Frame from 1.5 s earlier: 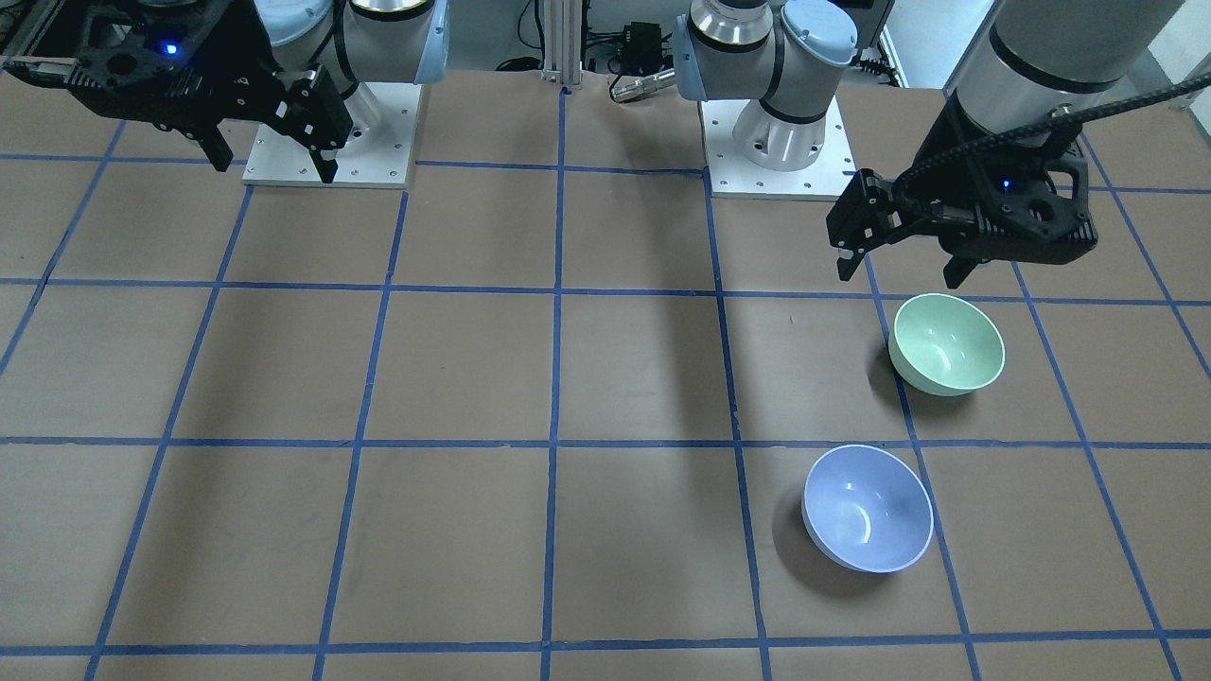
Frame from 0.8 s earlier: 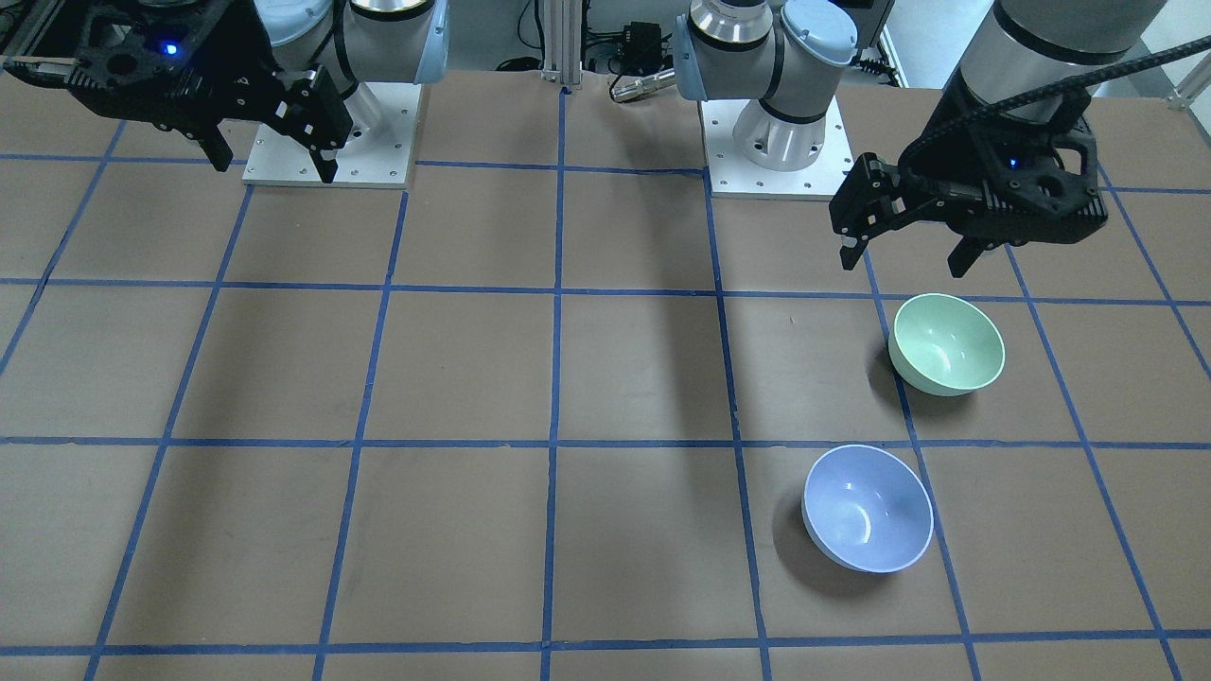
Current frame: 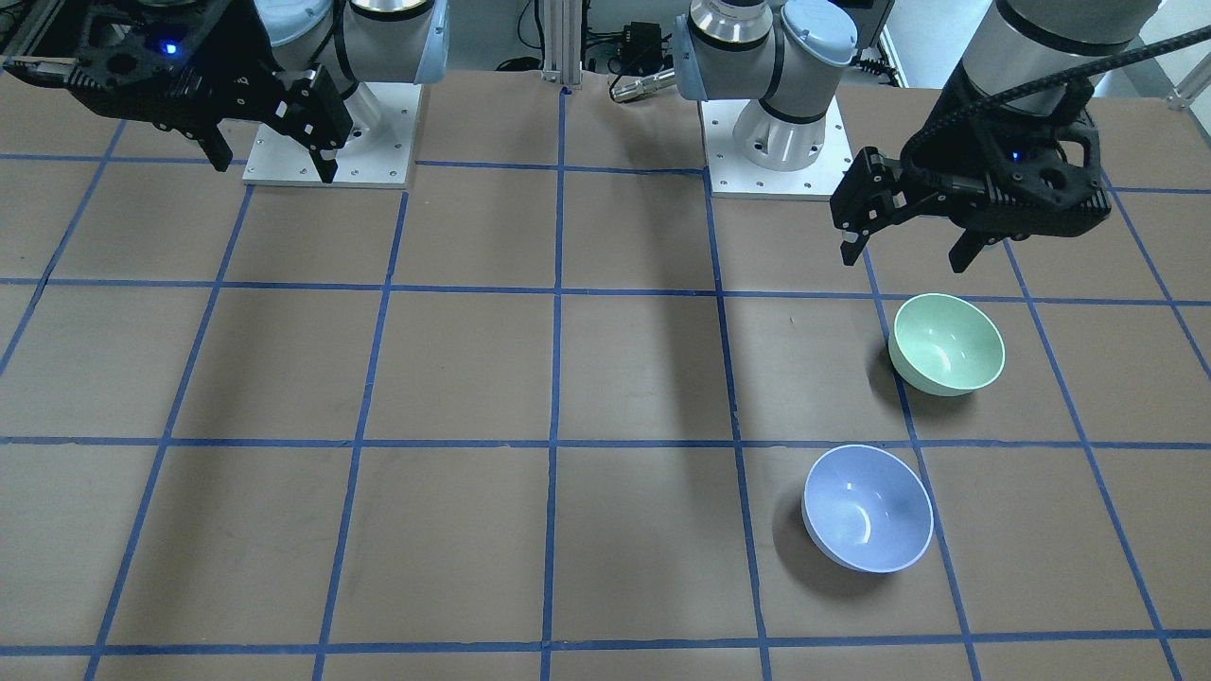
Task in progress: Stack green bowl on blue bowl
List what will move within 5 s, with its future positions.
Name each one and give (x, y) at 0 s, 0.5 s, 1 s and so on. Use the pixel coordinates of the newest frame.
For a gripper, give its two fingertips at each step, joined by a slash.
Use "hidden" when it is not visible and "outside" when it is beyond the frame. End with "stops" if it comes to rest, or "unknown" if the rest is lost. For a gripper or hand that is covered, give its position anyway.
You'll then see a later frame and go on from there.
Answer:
robot's left gripper: (947, 267)/(848, 260) (944, 268)/(846, 262) (954, 271)/(858, 266) (988, 282)/(901, 281) (1032, 293)/(955, 292) (1042, 325)/(971, 324) (1049, 344)/(984, 337) (1046, 356)/(984, 344) (1022, 356)/(965, 344) (1011, 354)/(956, 342) (1000, 354)/(948, 344)

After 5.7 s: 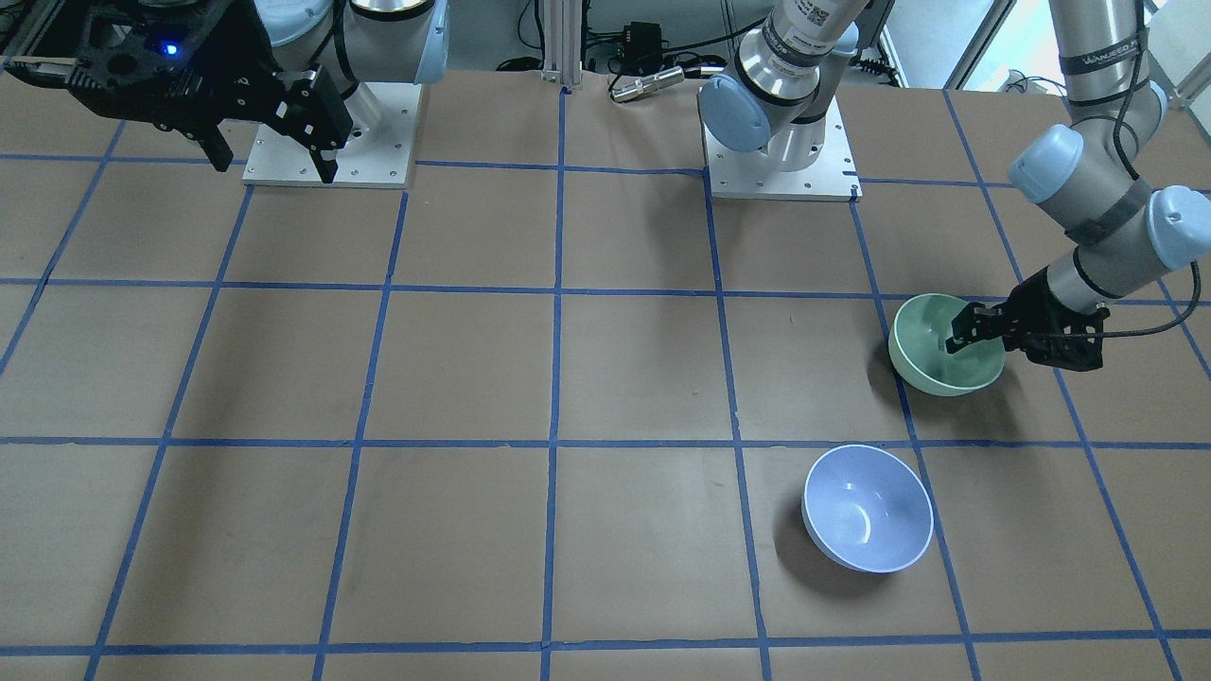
green bowl: (946, 344) (947, 342) (948, 340) (954, 344) (966, 356) (979, 368) (953, 395) (926, 434) (928, 477) (920, 492) (902, 497)
robot's left gripper: (984, 355)/(944, 347) (964, 354)/(956, 352) (969, 355)/(961, 353) (985, 354)/(980, 354) (1003, 357)/(999, 357) (1011, 381)/(1006, 380) (981, 408)/(977, 407) (946, 447)/(941, 447) (948, 486)/(943, 486) (945, 500)/(940, 499) (944, 500)/(940, 499)

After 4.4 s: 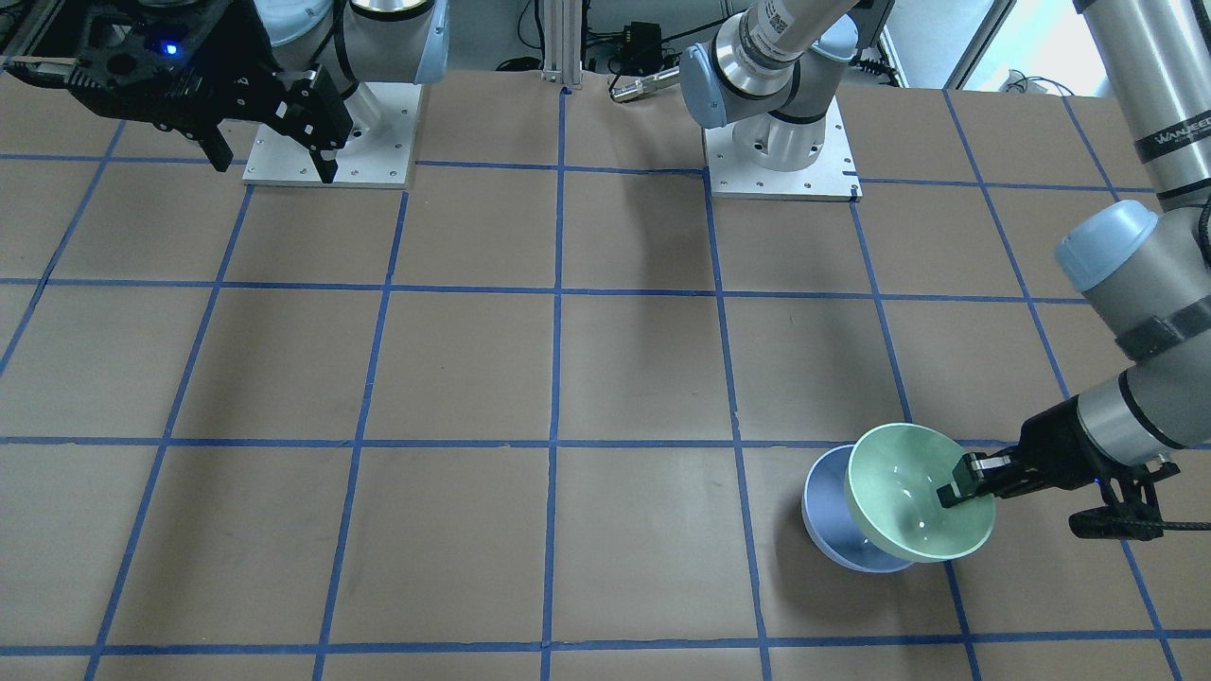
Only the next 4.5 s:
green bowl: (921, 492) (904, 497) (886, 501) (872, 505) stops
robot's left gripper: (945, 499)/(940, 499) (945, 499)/(941, 499) (935, 500)/(931, 499) (948, 496)/(916, 494) (980, 474)/(920, 470) (953, 428)/(874, 424) (902, 360)/(817, 354) (887, 313)/(796, 304) (887, 300)/(795, 292) (888, 300)/(796, 292)

